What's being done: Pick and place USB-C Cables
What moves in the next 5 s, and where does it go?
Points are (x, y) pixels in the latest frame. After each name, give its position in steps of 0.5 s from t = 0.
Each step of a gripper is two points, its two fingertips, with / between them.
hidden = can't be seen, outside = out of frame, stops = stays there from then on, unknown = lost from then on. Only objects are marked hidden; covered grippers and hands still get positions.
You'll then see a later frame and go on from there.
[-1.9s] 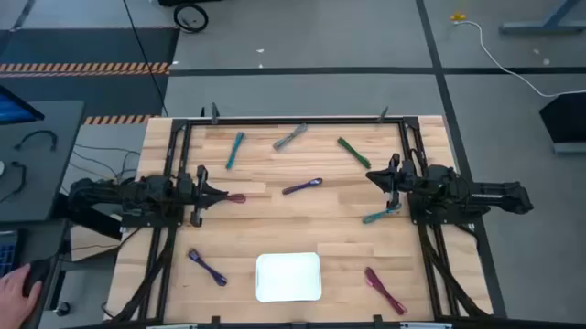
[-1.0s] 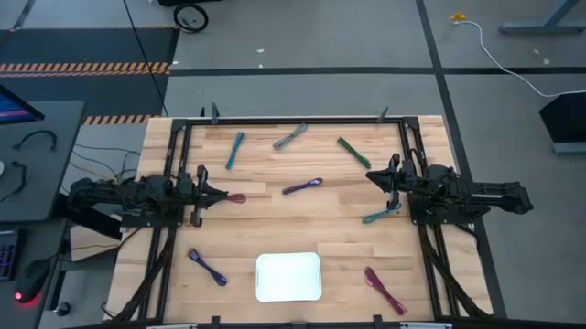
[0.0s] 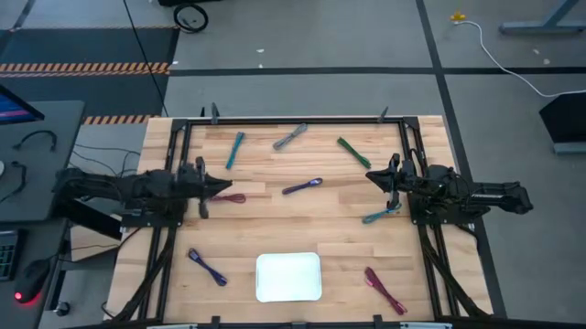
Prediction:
thin maroon cable bundle: (224, 198) (224, 198) (225, 199) (225, 199) (245, 200) (286, 232) (290, 264) (285, 264) (284, 261) stops
robot's left gripper: (233, 183)/(233, 183) (231, 181)/(232, 185) (229, 185)/(229, 198) (234, 194)/(234, 201) (240, 192)/(240, 193) (303, 233)/(302, 234) (299, 270)/(299, 271) (290, 261)/(290, 262) (289, 260)/(290, 265) (300, 259)/(300, 272) (281, 250)/(285, 259)

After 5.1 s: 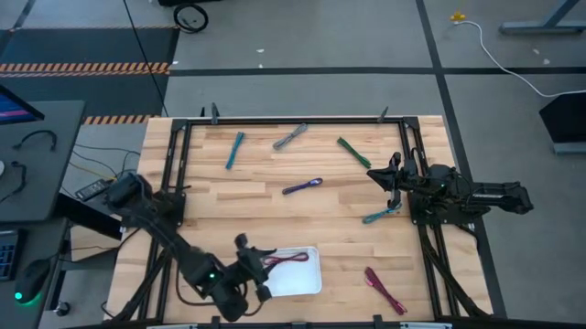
navy cable bundle: hidden hidden (208, 267) hidden hidden hidden (244, 256) (273, 263) (289, 279) (289, 285) (289, 287)
robot's left gripper: (277, 250)/(281, 259) (292, 263)/(292, 267) (259, 232)/(259, 234) (228, 268)/(227, 273) (220, 269)/(215, 284) (218, 274)/(216, 280) (235, 260)/(236, 262) (300, 259)/(300, 260) (302, 278)/(302, 279) (298, 278)/(298, 286) (300, 276)/(297, 290)
robot's right gripper: (367, 172)/(367, 171) (367, 172)/(367, 171) (371, 167)/(371, 166) (379, 162)/(378, 161) (377, 166)/(377, 165) (378, 184)/(377, 183) (371, 194)/(370, 193) (371, 197)/(370, 196) (371, 200)/(371, 198) (371, 200)/(371, 199) (373, 208)/(372, 207)

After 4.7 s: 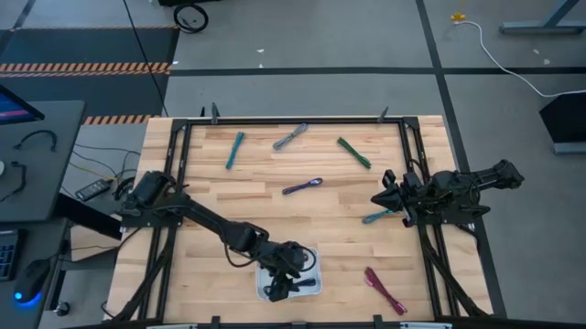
thin teal cable bundle: (382, 214) (382, 214) (382, 214) hidden hidden (342, 218) (303, 256) (294, 270) stops
robot's left gripper: (301, 278)/(300, 291) (285, 256)/(284, 268) (255, 213)/(257, 219) (253, 207)/(253, 211) (256, 208)/(256, 213) (255, 208)/(256, 213) (255, 211)/(256, 215) stops
robot's right gripper: (371, 200)/(371, 199) (371, 213)/(370, 212) (360, 208)/(360, 206) (365, 223)/(365, 212) (366, 221)/(366, 216) (332, 213)/(332, 212) (282, 268)/(282, 267) (277, 275)/(277, 273) (277, 279)/(277, 270) (322, 307)/(318, 294) (372, 305)/(376, 294)

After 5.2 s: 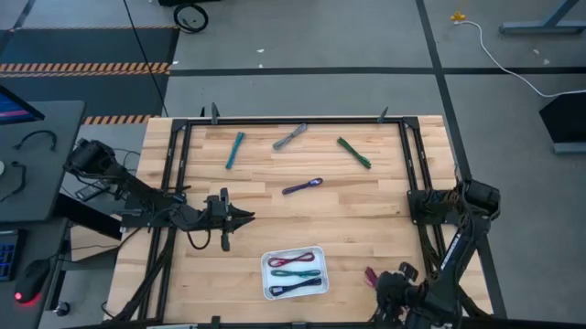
thick maroon cable bundle: (385, 291) (386, 289) (387, 287) (366, 271) (299, 284) (296, 271) stops
robot's left gripper: (255, 215)/(255, 218) (255, 215)/(255, 218) (255, 215)/(255, 217) (255, 215)/(255, 217) (255, 215)/(255, 217) (255, 215)/(255, 217) (255, 215)/(255, 217) (255, 215)/(255, 218) (257, 166)/(258, 167) (234, 144)/(240, 148) (228, 148)/(239, 154)
robot's right gripper: (379, 299)/(386, 286) (380, 292)/(385, 281) (386, 282)/(386, 281) (361, 267)/(361, 266) (296, 284)/(296, 283) (290, 276)/(289, 274) (292, 277)/(291, 270) (310, 274)/(307, 261) (344, 275)/(346, 264) (341, 270)/(343, 259) (341, 270)/(343, 259)

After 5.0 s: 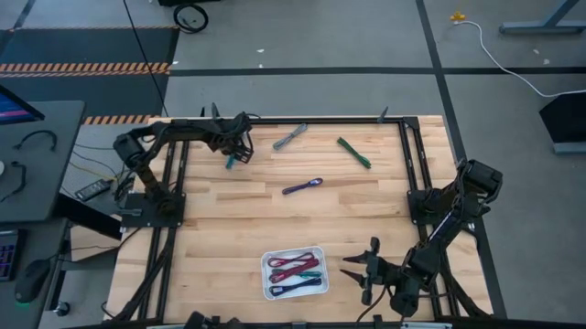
thick teal cable bundle: (235, 151) (253, 181) (271, 211) (288, 243) (301, 258) (298, 258) (293, 260) stops
robot's left gripper: (228, 148)/(239, 154) (234, 153)/(235, 154) (254, 174)/(254, 176) (292, 248)/(292, 250) (305, 253)/(305, 255) (292, 260)/(292, 263) (290, 256)/(290, 261) (289, 250)/(290, 262) (267, 238)/(268, 249) (261, 203)/(264, 208) (253, 198)/(255, 201)
robot's right gripper: (341, 270)/(343, 259) (342, 273)/(343, 263) (351, 275)/(353, 264) (346, 269)/(348, 258) (345, 269)/(348, 258) (345, 270)/(348, 259) (345, 269)/(348, 259) (345, 270)/(348, 259) (337, 263)/(340, 253) (307, 215)/(308, 206) (298, 192)/(297, 183)

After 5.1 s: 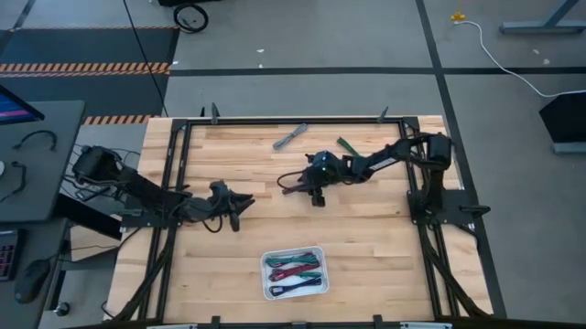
navy cable bundle: (296, 287) (296, 287) (296, 287) (296, 287) (288, 296) (297, 294) stops
purple-blue cable bundle: (302, 186) (301, 203) (299, 220) (294, 272) (292, 278) (298, 269) (295, 274) (288, 292) (292, 292) stops
robot's left gripper: (253, 197)/(255, 200) (254, 180)/(256, 184) (256, 191)/(257, 195) (254, 188)/(256, 191) (254, 187)/(255, 190) (254, 190)/(255, 193) (254, 190)/(255, 193) (253, 188)/(253, 190) (253, 195)/(253, 197) stops
robot's right gripper: (298, 191)/(298, 182) (302, 186)/(302, 185) (296, 223)/(296, 222) (295, 275)/(295, 274) (295, 281)/(294, 280) (303, 263)/(302, 261) (297, 275)/(297, 273) (286, 298)/(286, 297) (294, 296)/(294, 291) (308, 281)/(307, 271) (346, 193)/(350, 186)

